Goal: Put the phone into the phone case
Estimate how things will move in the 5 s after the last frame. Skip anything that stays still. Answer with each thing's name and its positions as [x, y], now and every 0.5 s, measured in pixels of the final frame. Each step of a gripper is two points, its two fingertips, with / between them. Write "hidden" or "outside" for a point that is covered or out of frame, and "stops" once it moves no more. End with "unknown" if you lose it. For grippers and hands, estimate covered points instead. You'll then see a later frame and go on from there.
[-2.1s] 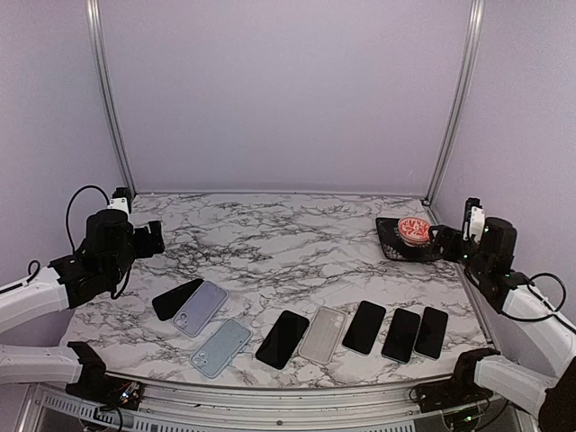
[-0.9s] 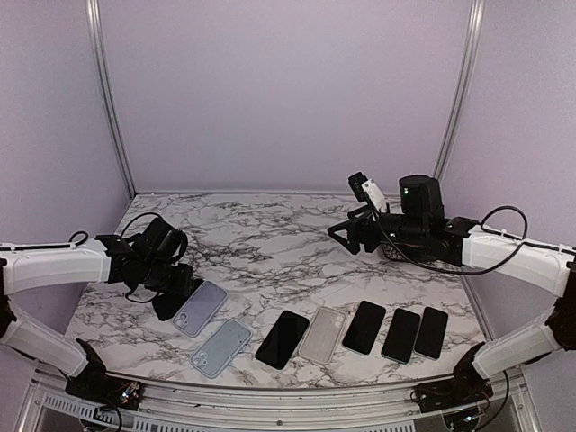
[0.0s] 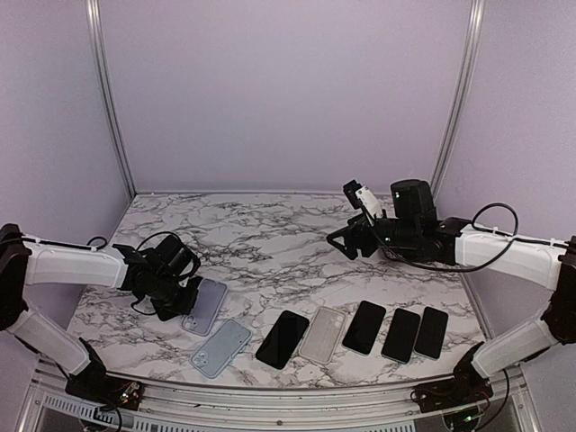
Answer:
lavender phone case: [204, 307] [251, 301] [263, 294] [266, 289] [318, 250] [322, 256] [323, 261] stops
black phone with pale rim: [364, 328] [364, 328] [364, 328] [364, 328] [364, 328] [364, 328] [364, 328] [364, 328] [364, 328] [355, 321] [352, 319]
robot's left gripper: [191, 306]/[191, 306] [235, 291]/[235, 291] [250, 277]/[250, 277] [254, 268]/[254, 271] [204, 228]/[240, 249] [201, 245]/[238, 261] [203, 248]/[238, 264] [208, 252]/[242, 271] stops
robot's right gripper: [328, 239]/[347, 224] [307, 229]/[322, 210] [290, 276]/[297, 259] [287, 274]/[287, 274] [338, 254]/[339, 255] [337, 269]/[339, 271] [329, 260]/[357, 265] [358, 308]/[389, 309] [351, 318]/[387, 322] [344, 315]/[372, 316] [335, 320]/[366, 312]

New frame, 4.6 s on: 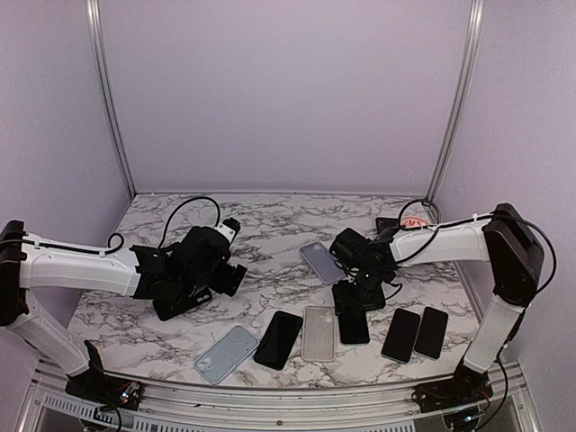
black phone with pale rim: [352, 319] [352, 319] [353, 319] [354, 310] [331, 247] [324, 245] [324, 253] [325, 256] [325, 259] stops
robot's right gripper: [337, 312]/[363, 310] [336, 324]/[366, 316] [338, 324]/[363, 318] [339, 312]/[364, 304] [318, 239]/[339, 229] [314, 255]/[333, 243] [313, 259]/[333, 248] [315, 262]/[334, 252] [313, 266]/[333, 257] [314, 276]/[341, 263] [317, 277]/[337, 267]

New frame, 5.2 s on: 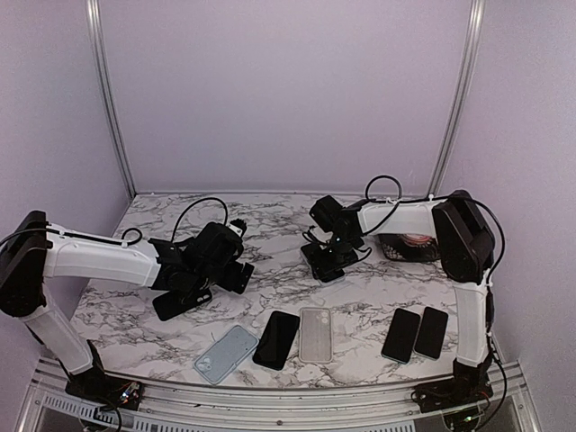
lavender phone case: [323, 263] [326, 265] [310, 237] [285, 206] [279, 197] [277, 190] [286, 208] [288, 216] [291, 226] [294, 240] [295, 234]
black phone with pale rim: [323, 261] [326, 263] [311, 236] [286, 205] [280, 196] [278, 189] [287, 209] [288, 218] [291, 229] [294, 242] [295, 237]
robot's left gripper: [214, 254]/[247, 271] [220, 249]/[254, 265] [245, 233]/[277, 234] [238, 198]/[263, 188] [256, 199]/[276, 191] [276, 193]/[277, 193] [287, 203]/[288, 204] [290, 216]/[290, 220] [292, 221]/[293, 225] [294, 240]/[295, 244] [295, 238]/[297, 249]
robot's right gripper: [316, 276]/[337, 267] [320, 277]/[341, 267] [307, 258]/[329, 248] [281, 223]/[305, 213] [269, 224]/[293, 211] [269, 220]/[292, 205] [295, 222]/[320, 194] [307, 247]/[306, 219] [304, 250]/[303, 239] [310, 223]/[308, 212] [313, 226]/[312, 222]

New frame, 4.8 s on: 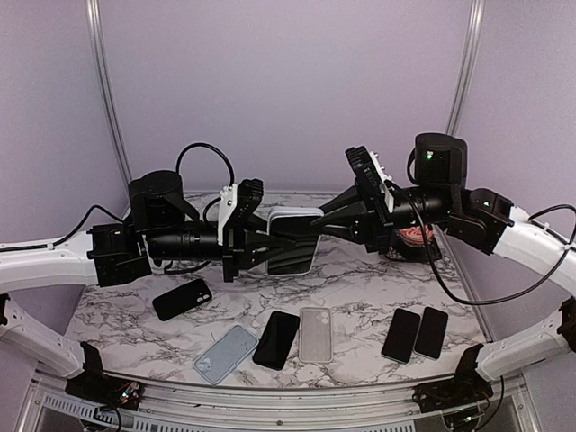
lavender phone case: [293, 240] [298, 222] [295, 236] [297, 244] [300, 243] [298, 232] [295, 222] [292, 213] [298, 198] [315, 212] [332, 234]
black phone with pale rim: [293, 243] [297, 225] [294, 240] [297, 248] [300, 246] [298, 235] [295, 224] [292, 215] [298, 199] [315, 211] [331, 233]
robot's left gripper: [294, 241]/[295, 244] [296, 234]/[300, 256] [288, 254]/[289, 257] [275, 259]/[276, 262] [277, 267]/[277, 270] [285, 254]/[286, 257] [292, 244]/[292, 246] [291, 234]/[292, 237] [267, 209]/[293, 236] [206, 212]/[244, 219] [204, 219]/[241, 226]
robot's right gripper: [310, 225]/[309, 221] [320, 208]/[319, 204] [328, 234]/[324, 192] [310, 259]/[306, 204] [291, 248]/[290, 245] [317, 238]/[321, 187] [311, 210]/[311, 205] [301, 227]/[300, 216] [303, 209]/[304, 208] [341, 233]/[342, 233] [339, 241]/[340, 241]

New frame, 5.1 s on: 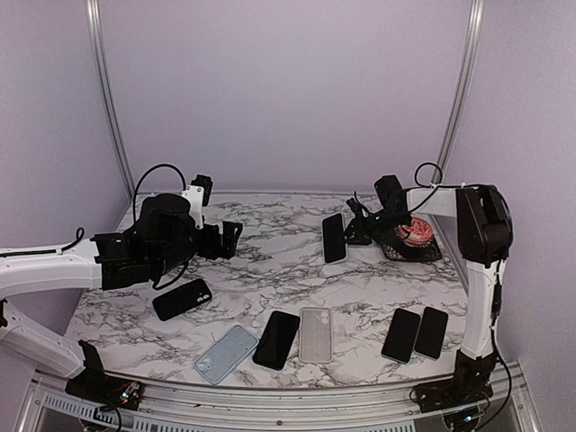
black phone: [276, 340] [276, 340] [276, 340] [276, 340] [275, 340] [275, 340] [275, 340] [274, 339] [280, 336] [285, 330] [285, 330]
clear pinkish phone case: [316, 335] [316, 335] [316, 335] [316, 335] [321, 325] [328, 309] stops
robot's left gripper: [204, 220]/[241, 227] [202, 224]/[239, 232] [204, 238]/[240, 248] [204, 250]/[240, 260] [205, 252]/[240, 262] [245, 305]/[257, 318] [239, 366]/[243, 375] [239, 356]/[242, 360] [268, 347]/[271, 353] [233, 292]/[247, 303] [196, 271]/[230, 284]
robot's right gripper: [340, 242]/[342, 243] [349, 240]/[357, 241] [339, 251]/[353, 246] [322, 329]/[333, 324] [334, 313]/[334, 313] [334, 289]/[341, 285] [302, 331]/[307, 329] [288, 328]/[293, 326] [300, 302]/[306, 300] [295, 302]/[319, 291] [270, 332]/[295, 308]

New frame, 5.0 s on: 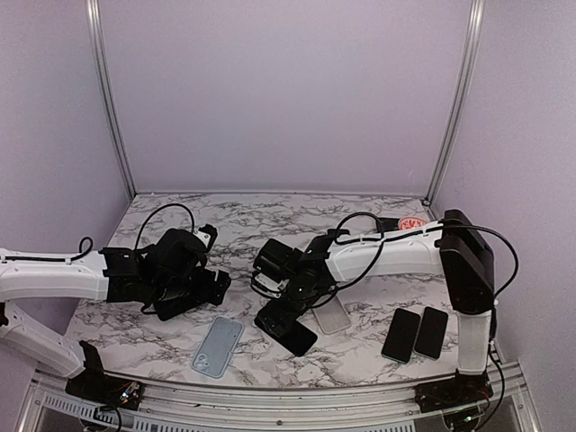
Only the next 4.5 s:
black phone: [285, 330] [285, 330] [291, 325] [314, 303] [328, 293] [328, 300] [328, 307] [329, 312] stops
robot's left gripper: [195, 270]/[230, 282] [201, 278]/[235, 293] [192, 274]/[225, 288] [177, 264]/[211, 275] [183, 268]/[217, 279] [186, 270]/[219, 281] [190, 267]/[223, 279] [194, 270]/[227, 283] [195, 271]/[227, 283] [202, 262]/[234, 274]
robot's right gripper: [269, 330]/[295, 307] [275, 341]/[295, 320] [275, 338]/[294, 320] [271, 310]/[293, 294] [315, 296]/[340, 287] [316, 302]/[341, 294] [314, 310]/[339, 301] [315, 316]/[340, 305] [319, 331]/[349, 316] [320, 329]/[343, 317]

